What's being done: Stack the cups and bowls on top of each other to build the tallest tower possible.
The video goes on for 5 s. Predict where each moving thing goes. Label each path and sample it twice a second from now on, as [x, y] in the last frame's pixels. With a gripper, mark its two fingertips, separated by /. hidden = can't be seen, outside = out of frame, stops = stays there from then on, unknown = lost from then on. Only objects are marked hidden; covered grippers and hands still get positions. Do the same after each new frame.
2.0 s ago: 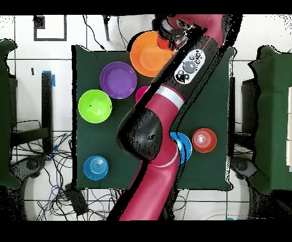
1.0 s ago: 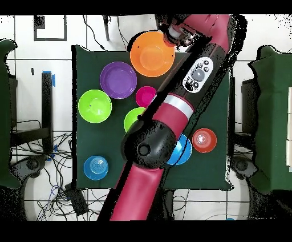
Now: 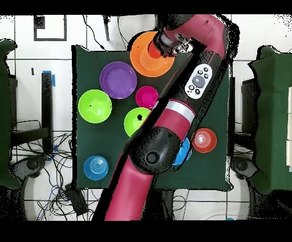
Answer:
small red cup: [156, 50] [150, 57] [148, 61] [149, 62] [151, 62] [153, 63] [155, 61] [156, 58] [154, 57] [151, 56] [149, 56]
gripper: [164, 55]/[164, 55] [158, 62]/[158, 62] [155, 65]/[155, 65] [158, 68]/[158, 68] [161, 68]/[161, 68] [161, 69]/[161, 69] [163, 65]/[163, 65] [165, 63]/[165, 63] [162, 62]/[162, 62] [158, 61]/[158, 61] [155, 61]/[155, 61]

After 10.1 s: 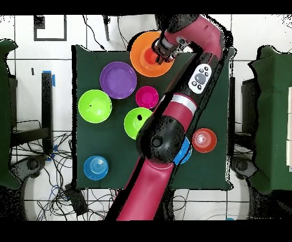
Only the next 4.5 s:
gripper: [158, 61]/[158, 61] [158, 62]/[158, 62] [158, 62]/[158, 62] [155, 60]/[155, 60] [153, 59]/[153, 59] [154, 59]/[154, 59] [154, 59]/[154, 59] [153, 59]/[154, 60] [151, 55]/[158, 61] [152, 54]/[158, 60]

